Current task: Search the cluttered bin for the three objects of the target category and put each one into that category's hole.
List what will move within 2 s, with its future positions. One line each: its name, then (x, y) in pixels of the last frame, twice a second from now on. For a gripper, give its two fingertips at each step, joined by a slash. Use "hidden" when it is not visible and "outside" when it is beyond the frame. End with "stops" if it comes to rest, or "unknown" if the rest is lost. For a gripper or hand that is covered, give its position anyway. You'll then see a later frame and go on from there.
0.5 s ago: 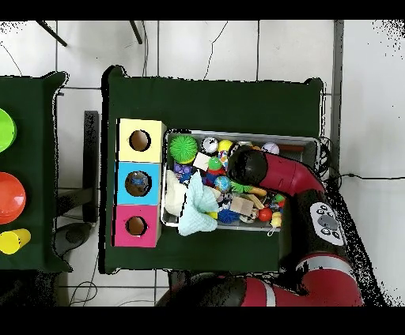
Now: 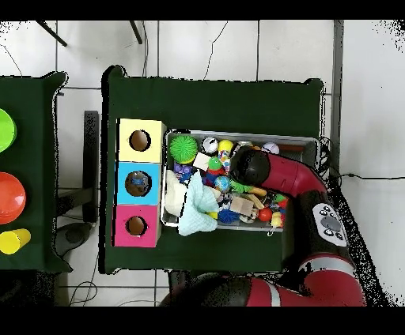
gripper: (242, 150)/(253, 155) (263, 151)/(274, 156) (290, 147)/(300, 153) stops

